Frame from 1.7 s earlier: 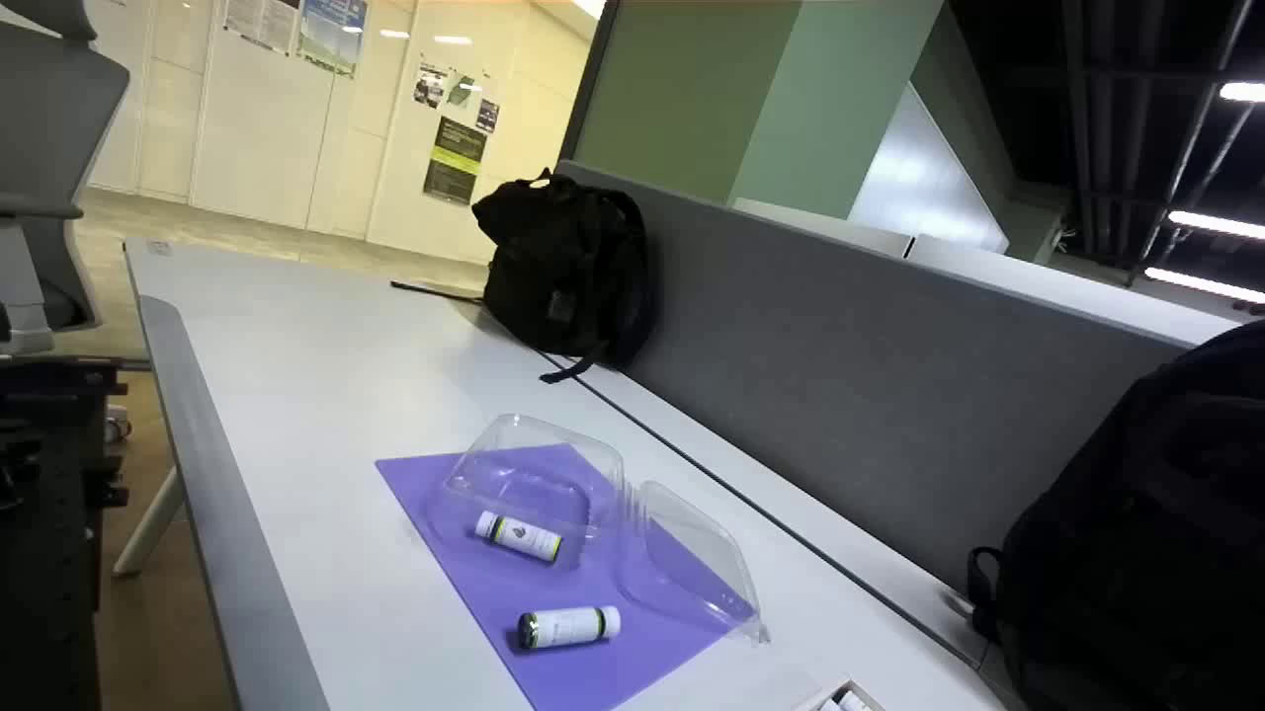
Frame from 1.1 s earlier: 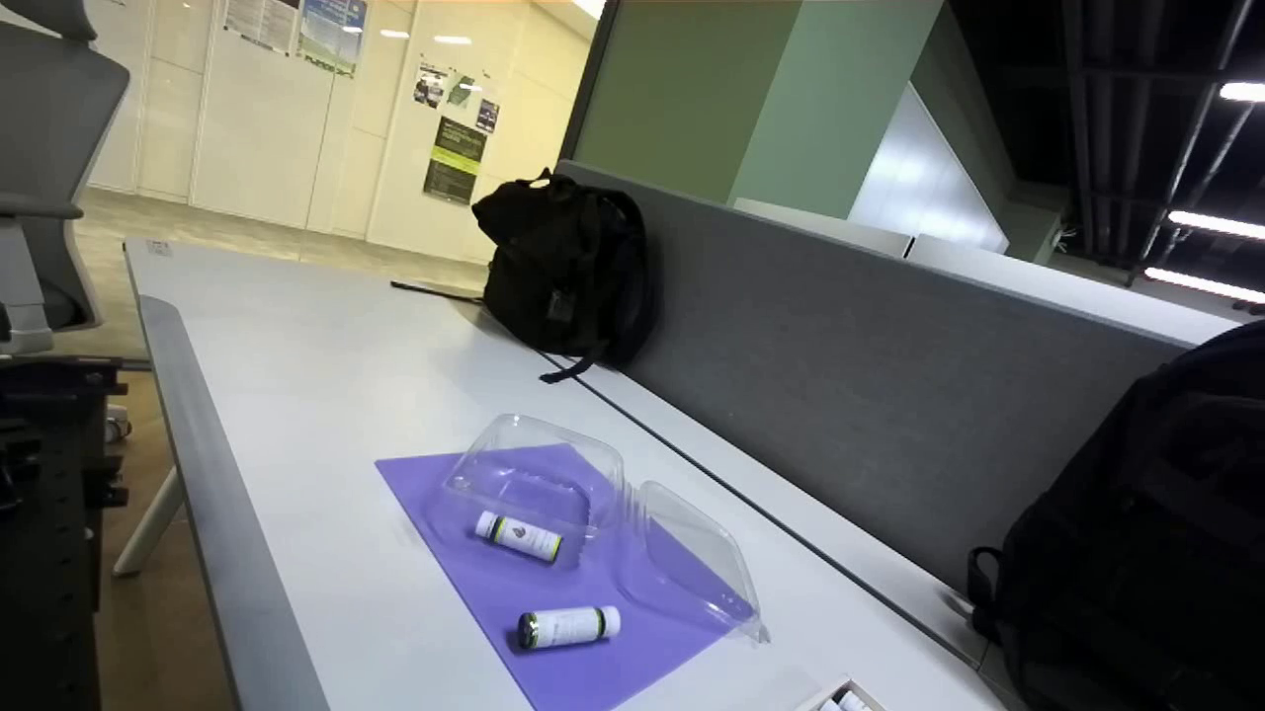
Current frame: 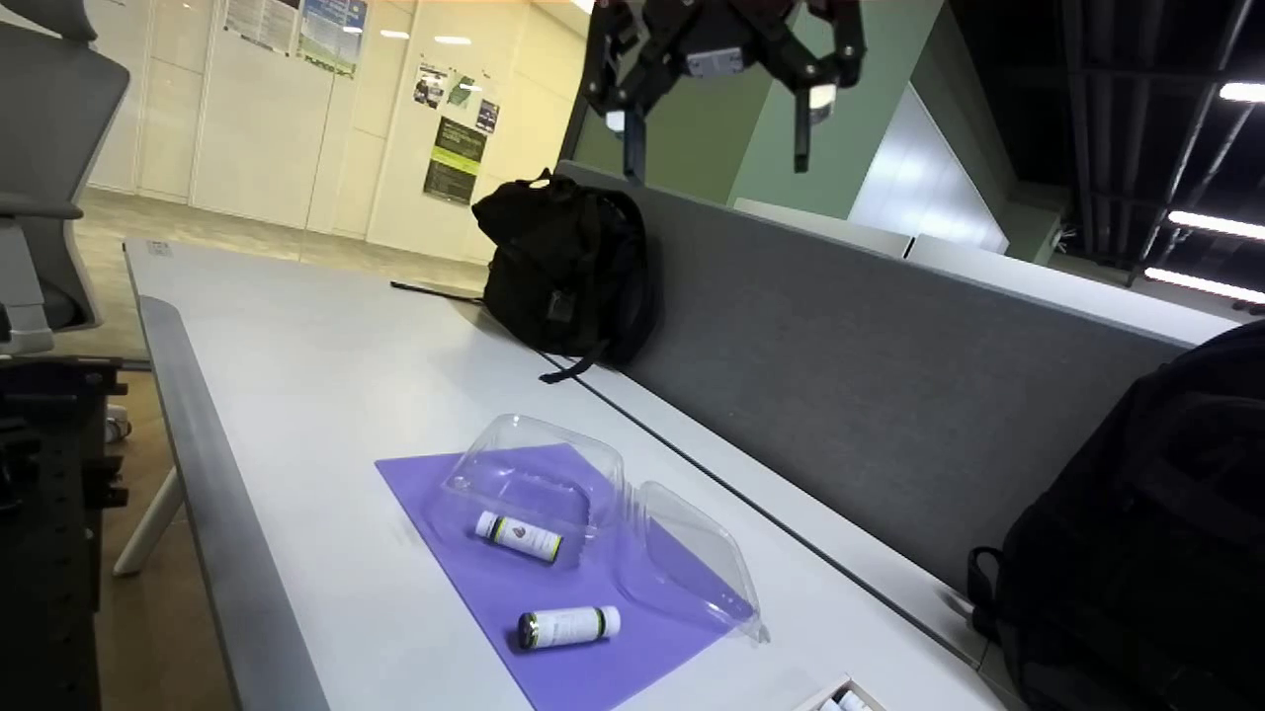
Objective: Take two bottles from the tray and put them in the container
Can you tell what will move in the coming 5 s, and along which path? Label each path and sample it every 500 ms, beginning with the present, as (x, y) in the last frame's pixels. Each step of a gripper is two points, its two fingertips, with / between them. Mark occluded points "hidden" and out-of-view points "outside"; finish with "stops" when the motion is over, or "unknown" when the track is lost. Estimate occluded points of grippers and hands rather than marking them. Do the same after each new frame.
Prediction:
gripper: (796, 164)/(643, 177) (798, 174)/(645, 186) (842, 222)/(687, 236) (898, 371)/(742, 370) (887, 388)/(733, 382) (886, 394)/(738, 394) (898, 458)/(776, 484) (967, 588)/(849, 640) (973, 597)/(857, 651) outside outside

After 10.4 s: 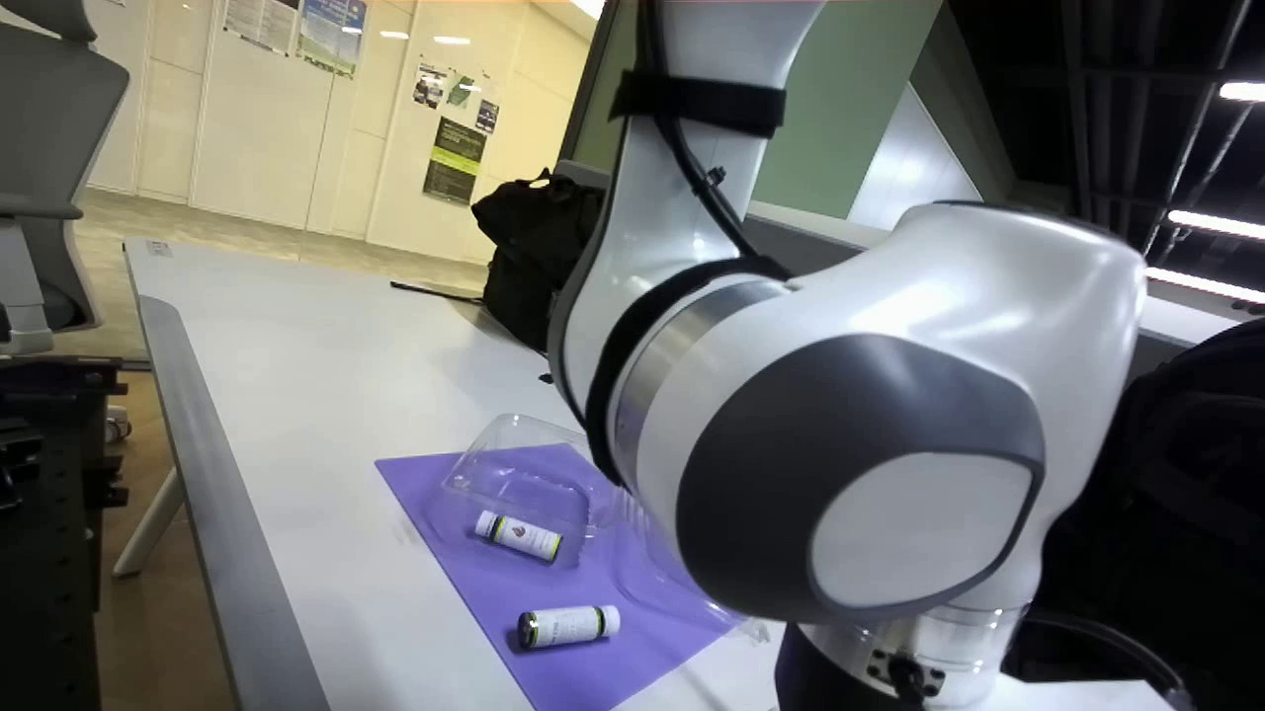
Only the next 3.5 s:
small bottle with white cap and label: hidden (819, 619) (787, 507) (774, 504) (728, 478) (609, 418) (544, 418) (575, 482)
small bottle with white cap and label: hidden (882, 659) (838, 534) (823, 530) (773, 502) (640, 436) (572, 433) (605, 492)
gripper: outside outside (803, 570)/(803, 570) (805, 583)/(805, 583) (769, 557)/(769, 557) (619, 470)/(619, 470) (559, 454)/(550, 461) (598, 410)/(572, 433)

